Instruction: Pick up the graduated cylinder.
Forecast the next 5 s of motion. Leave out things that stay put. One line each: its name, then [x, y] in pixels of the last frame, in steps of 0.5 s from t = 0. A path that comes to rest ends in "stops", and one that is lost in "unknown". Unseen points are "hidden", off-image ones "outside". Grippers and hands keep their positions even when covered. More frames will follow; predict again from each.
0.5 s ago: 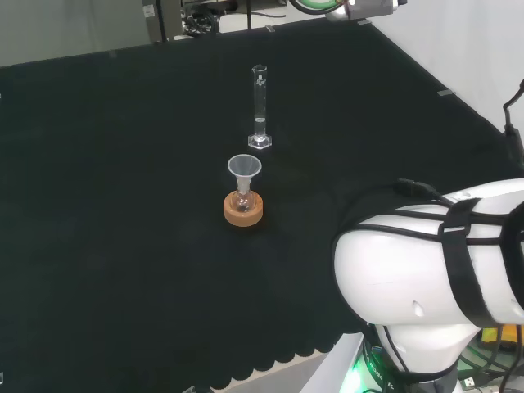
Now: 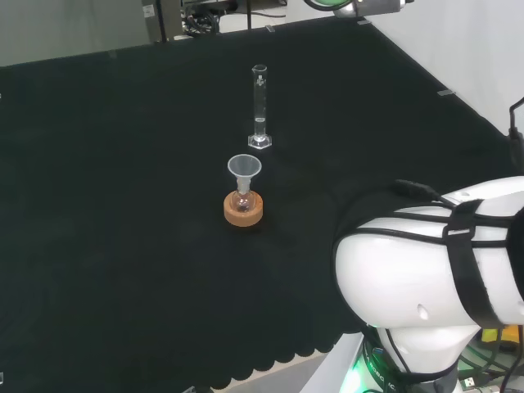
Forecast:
robot's hand: outside outside outside [286, 0] [287, 20] [289, 38] [290, 51] [287, 72] [275, 82] [266, 83] [260, 87]

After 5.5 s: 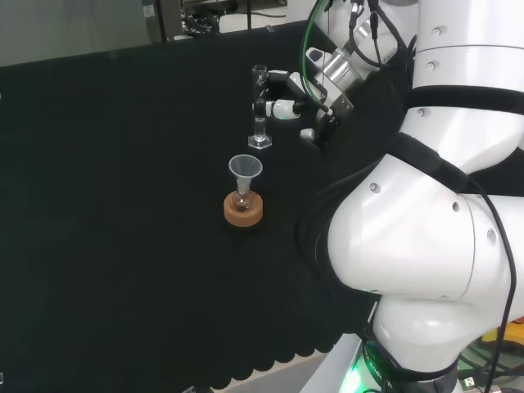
clear glass graduated cylinder: [260, 108] [260, 108] [260, 108] [260, 108] [260, 108] [260, 108] [260, 108] [260, 108] [263, 107] [267, 102] [278, 94]
robot's hand: [258, 96] [255, 96] [249, 102] [246, 102] [250, 101] [248, 103] [245, 104] [247, 103] [250, 105] [255, 99] [267, 94]

